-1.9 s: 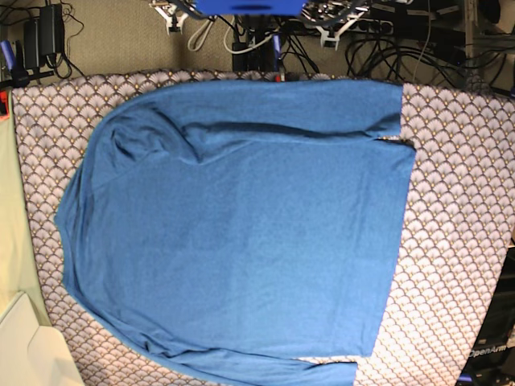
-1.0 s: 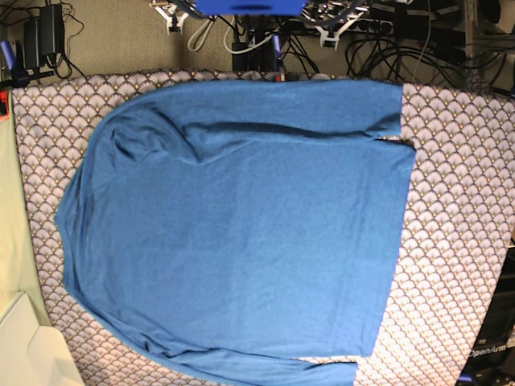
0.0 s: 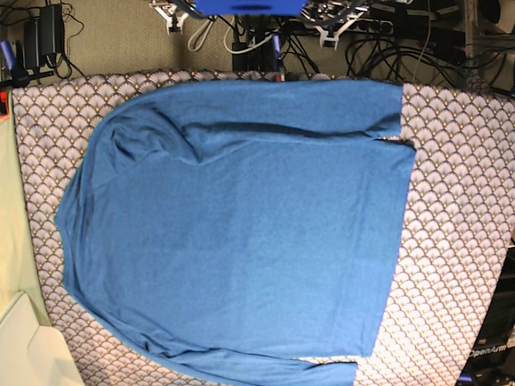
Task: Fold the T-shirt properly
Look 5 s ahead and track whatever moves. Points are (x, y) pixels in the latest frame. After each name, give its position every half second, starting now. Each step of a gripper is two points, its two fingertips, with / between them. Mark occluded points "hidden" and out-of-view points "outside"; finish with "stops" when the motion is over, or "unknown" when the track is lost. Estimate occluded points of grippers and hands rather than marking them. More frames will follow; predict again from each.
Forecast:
robot's left gripper: (320, 13)/(320, 13) (320, 13)/(320, 13) (320, 9)/(320, 9) (336, 9)/(336, 9) (338, 13)/(337, 13) (335, 2)/(335, 2) outside outside (387, 10)/(368, 5) (406, 32)/(386, 28) (439, 73)/(421, 72)
robot's right gripper: outside outside (187, 3)/(186, 3) (186, 0)/(185, 0) (184, 4)/(183, 4) outside outside outside outside (121, 29)/(107, 31) (124, 67)/(99, 70)

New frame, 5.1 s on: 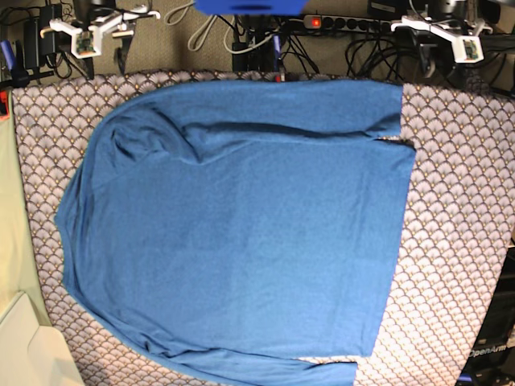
blue long-sleeved T-shirt: (237, 227) (237, 227) (237, 227) (237, 227) (237, 227) (237, 227) (237, 227) (237, 227) (237, 229) (238, 229) (238, 237)
robot's left gripper: (440, 74)/(422, 74) (430, 95)/(412, 96) (416, 103)/(399, 105) (405, 98)/(388, 100) (400, 98)/(389, 100) (394, 99)/(393, 99) (394, 99)/(393, 99) (394, 99)/(393, 99) (394, 99)/(393, 99) (396, 103)/(395, 103) (420, 125)/(418, 125)
robot's right gripper: (124, 73)/(98, 76) (128, 92)/(103, 95) (121, 98)/(97, 102) (124, 97)/(100, 102) (114, 105)/(90, 109) (124, 127)/(100, 132) (117, 121)/(95, 124) (120, 115)/(99, 118) (122, 121)/(115, 122) (114, 120)/(113, 120) (111, 139)/(110, 139)

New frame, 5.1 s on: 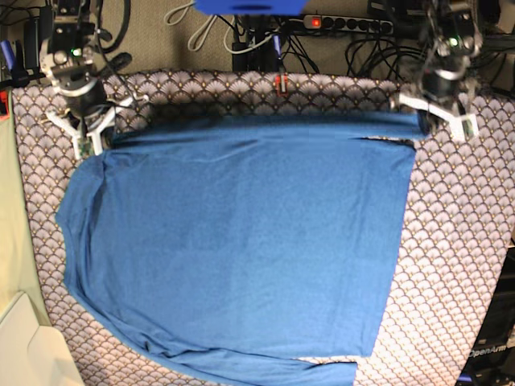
robot's left gripper: (424, 133)/(423, 134) (422, 169)/(421, 169) (421, 186)/(419, 187) (422, 192)/(421, 192) (430, 185)/(408, 192) (422, 167)/(401, 175) (409, 164)/(388, 171) (399, 167)/(397, 167) stops
robot's right gripper: (111, 145)/(109, 145) (111, 175)/(110, 176) (126, 184)/(125, 184) (130, 193)/(128, 193) (136, 194)/(122, 198) (137, 190)/(122, 195) (136, 189)/(121, 194) (135, 163)/(120, 168) (151, 145)/(136, 151) (167, 138)/(142, 149) (169, 139)/(144, 149)

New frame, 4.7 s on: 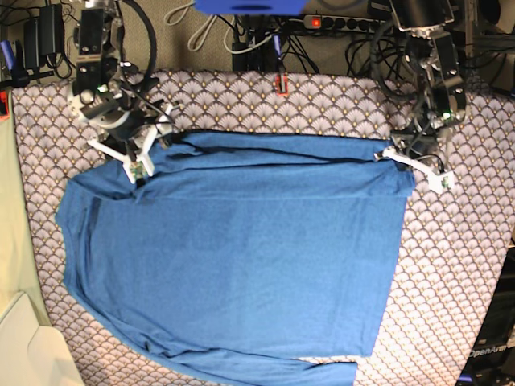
blue long-sleeved T-shirt: (237, 249) (237, 249) (237, 249) (237, 248) (239, 244) (241, 235) (242, 225) (242, 222) (239, 233) (236, 243) (234, 248)
robot's left gripper: (399, 167)/(397, 167) (399, 167)/(397, 167) (399, 167)/(398, 167) (399, 166)/(398, 167) (405, 158)/(404, 158) (410, 142)/(408, 142) (417, 124)/(415, 124) (416, 116)/(415, 116) (419, 143)/(417, 144) (419, 169)/(418, 169) (418, 198)/(417, 198)
robot's right gripper: (168, 143)/(143, 153) (174, 138)/(150, 149) (177, 138)/(161, 146) (166, 141)/(164, 143) (161, 131)/(158, 132) (158, 110)/(155, 111) (160, 90)/(157, 91) (154, 89)/(152, 90) (154, 110)/(151, 112) (155, 156)/(152, 158) (154, 177)/(152, 179)

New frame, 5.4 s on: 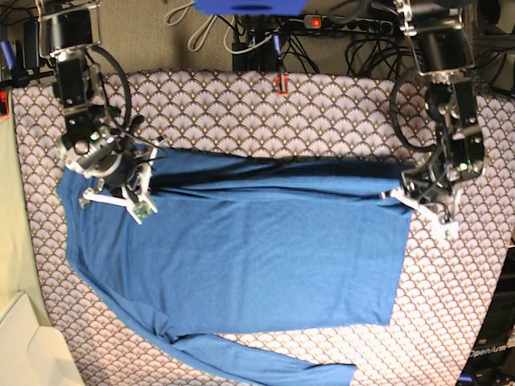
robot's left gripper: (405, 203)/(404, 203) (406, 205)/(405, 205) (406, 206)/(405, 206) (421, 205)/(393, 212) (433, 180)/(401, 189) (419, 176)/(388, 186) (418, 176)/(388, 187) (406, 179)/(404, 180) stops
robot's right gripper: (148, 189)/(146, 190) (148, 194)/(145, 196) (148, 196)/(146, 198) (157, 192)/(135, 208) (153, 183)/(132, 199) (154, 179)/(132, 195) (154, 180)/(132, 196) (152, 180)/(131, 196) (114, 173)/(92, 186) (116, 152)/(94, 165) (112, 151)/(90, 165)

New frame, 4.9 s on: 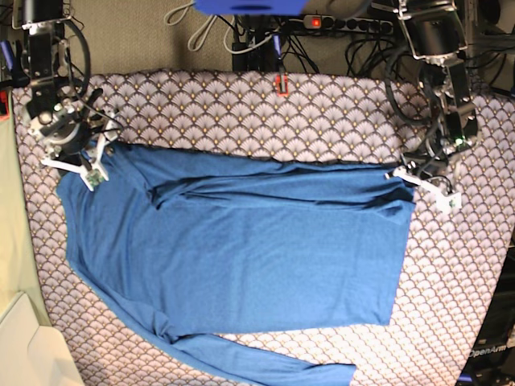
blue long-sleeved T-shirt: (233, 252) (233, 252) (232, 251) (232, 247) (236, 238) (238, 228) (241, 218) (244, 208) (245, 204) stops
robot's left gripper: (406, 180)/(404, 180) (406, 179)/(404, 180) (406, 179)/(404, 180) (410, 173)/(408, 174) (416, 156)/(413, 157) (417, 144)/(415, 144) (431, 132)/(429, 132) (434, 116)/(431, 117) (433, 110)/(431, 110) stops
robot's right gripper: (112, 151)/(90, 165) (112, 155)/(91, 168) (113, 151)/(112, 153) (91, 157)/(90, 158) (93, 143)/(92, 145) (90, 131)/(88, 132) (90, 115)/(89, 117) (89, 104)/(88, 105) (90, 99)/(88, 100) stops

